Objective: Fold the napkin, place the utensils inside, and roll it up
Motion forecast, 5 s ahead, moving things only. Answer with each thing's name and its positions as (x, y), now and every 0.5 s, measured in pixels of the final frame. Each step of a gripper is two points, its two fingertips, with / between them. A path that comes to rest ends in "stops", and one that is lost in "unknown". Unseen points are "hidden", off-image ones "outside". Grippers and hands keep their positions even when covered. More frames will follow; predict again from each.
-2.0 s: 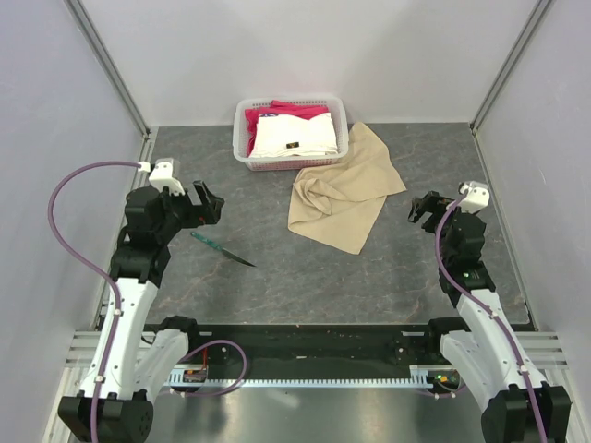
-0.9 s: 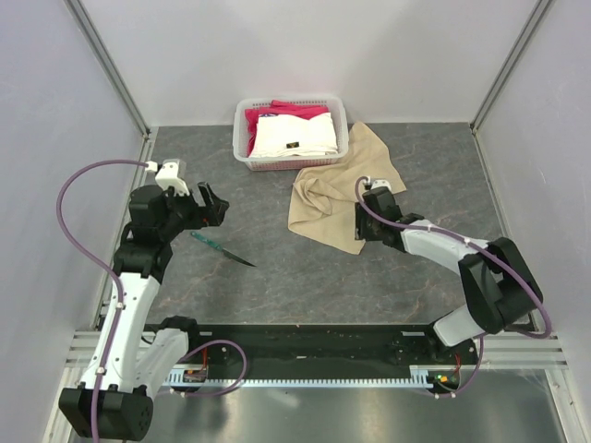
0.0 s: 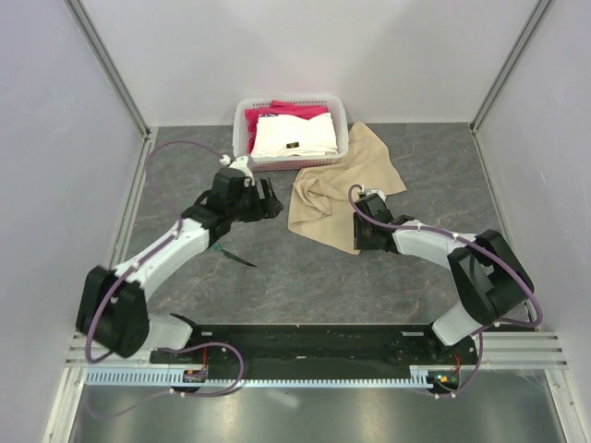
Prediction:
beige cloth napkin: (345, 189) (346, 190) (348, 192) (336, 199) (329, 203) (327, 203) (325, 203) (325, 203) (322, 202) (314, 199) (337, 193)
robot's left gripper: (259, 210)/(282, 206) (301, 203)/(319, 200) (315, 202)/(315, 202) (263, 193)/(265, 193) (229, 233)/(250, 228) (217, 224)/(232, 218) (222, 218)/(233, 213) (224, 217)/(233, 214) (232, 216)/(232, 216) (224, 178)/(224, 178) (194, 143)/(194, 143)
robot's right gripper: (356, 244)/(364, 243) (361, 243)/(361, 243) (363, 245)/(363, 245) (380, 245)/(380, 245) (378, 247)/(378, 247) (375, 248)/(375, 248) (377, 249)/(377, 249) (377, 249)/(377, 249) (376, 245)/(376, 245) (384, 201)/(384, 201) (442, 136)/(442, 136)

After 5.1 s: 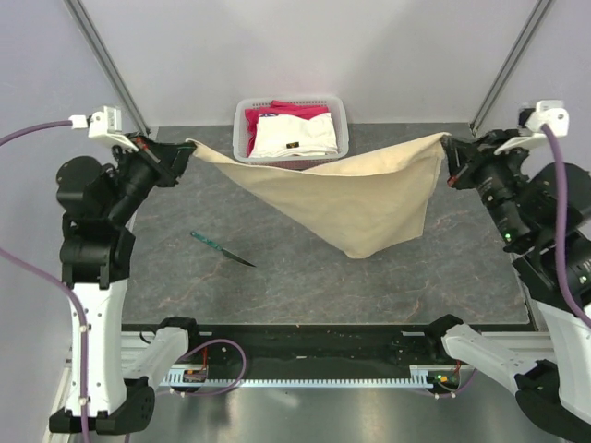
beige cloth napkin: (340, 192) (336, 193) (326, 170) (339, 158) (348, 217) (339, 246) (341, 249) (343, 251) (342, 249) (340, 245) (338, 242)
robot's left gripper: (192, 142)/(192, 142) (205, 134)/(205, 134) (209, 129)/(209, 129) (182, 136)/(182, 136) (179, 150)/(179, 150) (231, 182)/(238, 176) (226, 175)/(246, 161) (208, 187)/(233, 179) stops
robot's right gripper: (446, 134)/(446, 134) (434, 119)/(434, 119) (436, 102)/(436, 102) (499, 106)/(499, 106) (525, 111)/(525, 111) (411, 157)/(411, 157) (379, 155)/(402, 154) (318, 229)/(338, 222) (302, 249)/(322, 241) (301, 234)/(321, 228) (297, 234)/(316, 225)

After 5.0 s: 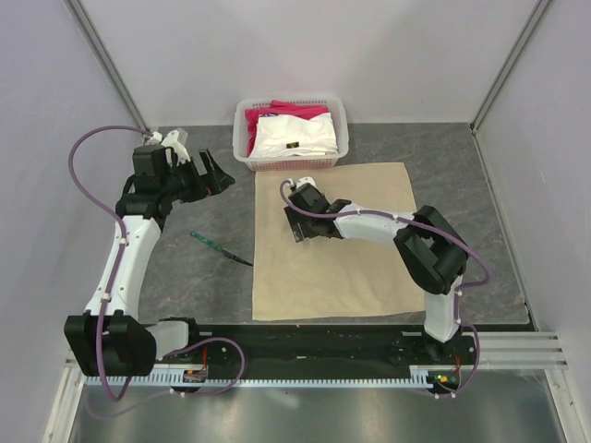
beige cloth napkin: (338, 242) (338, 242) (338, 242) (338, 242) (338, 242) (339, 241) (341, 239) (347, 234) (356, 226) (360, 222) (362, 219)
robot's left gripper: (207, 187)/(232, 180) (169, 187)/(192, 173) (172, 187)/(195, 173) (173, 187)/(195, 173) (173, 186)/(196, 172) (173, 186)/(196, 172) (173, 185)/(195, 172) (176, 186)/(197, 172) (181, 190)/(201, 175) stops
robot's right gripper: (298, 233)/(318, 225) (251, 305)/(260, 292) (247, 318)/(254, 307) (250, 319)/(255, 310) (252, 316)/(254, 313) (253, 315)/(253, 315) (278, 254)/(278, 254) (327, 220)/(327, 220) (358, 186)/(358, 186) (379, 170)/(379, 170) (387, 162)/(387, 162)

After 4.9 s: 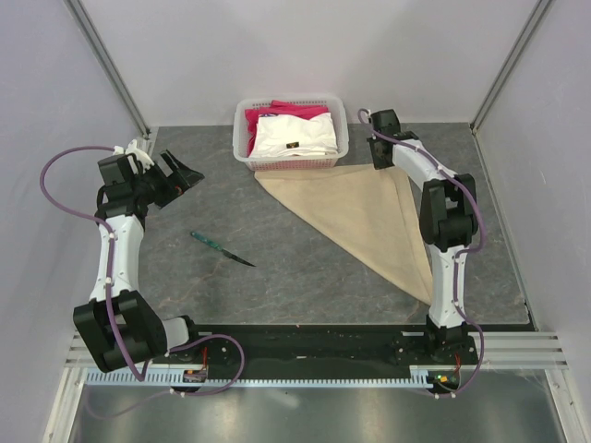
robot's left gripper: (182, 190)/(202, 176) (182, 190)/(202, 176) (182, 190)/(202, 176) (182, 190)/(202, 176) (182, 190)/(202, 176) (182, 190)/(202, 176) (183, 190)/(202, 176) (176, 189)/(197, 174) (157, 190)/(181, 174) stops
robot's right gripper: (385, 165)/(385, 165) (391, 159)/(391, 159) (395, 163)/(395, 163) (399, 159)/(399, 159) (401, 161)/(401, 161) (402, 160)/(402, 160) (393, 155)/(410, 151) (336, 168)/(353, 160) (231, 245)/(241, 232) (215, 256)/(222, 243) (216, 251)/(220, 244)

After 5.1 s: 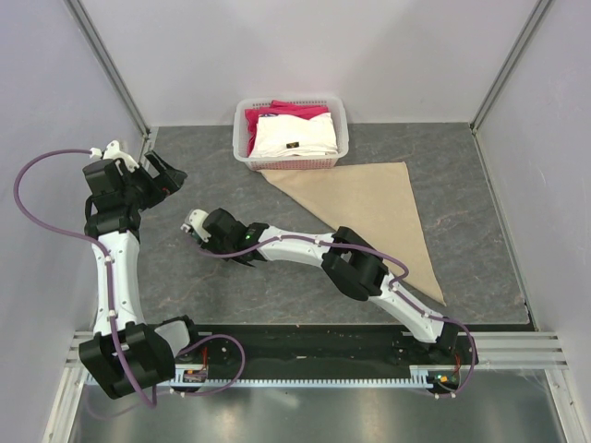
green-handled knife: (223, 249) (246, 251) (290, 235) (332, 212) (348, 211) (352, 216) (354, 220) stops
robot's right gripper: (217, 250)/(219, 245) (230, 248)/(230, 248) (282, 228)/(282, 228) (333, 201)/(333, 201) (341, 210)/(341, 210) (346, 213)/(346, 213) (346, 216)/(352, 210) (332, 217)/(338, 210) (334, 229)/(338, 224) (334, 232)/(338, 227) (337, 230)/(337, 230)

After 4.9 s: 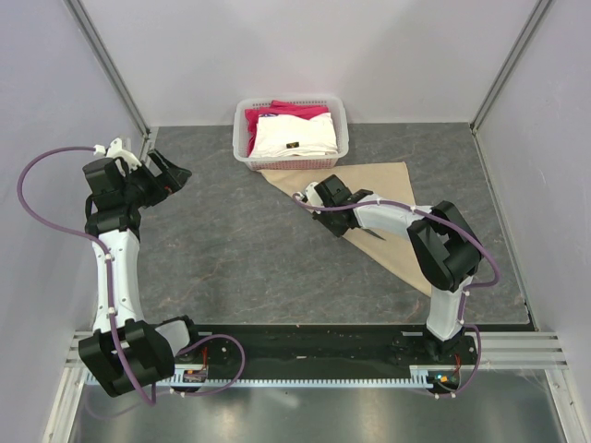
beige cloth napkin: (366, 218) (354, 227) (343, 237) (335, 245) (335, 246) (335, 246) (335, 246) (335, 246) (335, 246) (337, 246) (341, 247)
green-handled knife: (356, 220) hidden hidden hidden hidden (319, 250) stops
robot's left gripper: (166, 186)/(189, 172) (167, 186)/(190, 172) (171, 188)/(192, 173) (191, 225)/(204, 207) (204, 232)/(211, 219) (212, 219)/(219, 207) (216, 214)/(220, 207) (218, 210)/(221, 206) (220, 208)/(220, 208) (246, 208)/(246, 208) (292, 226)/(292, 226)
robot's right gripper: (336, 230)/(337, 228) (333, 232)/(333, 232) (312, 254)/(312, 254) (299, 273)/(303, 263) (299, 252)/(308, 240) (309, 244)/(319, 233) (310, 243)/(320, 233) (310, 245)/(321, 233) (309, 249)/(319, 238) (325, 231)/(338, 224) (331, 226)/(346, 221)

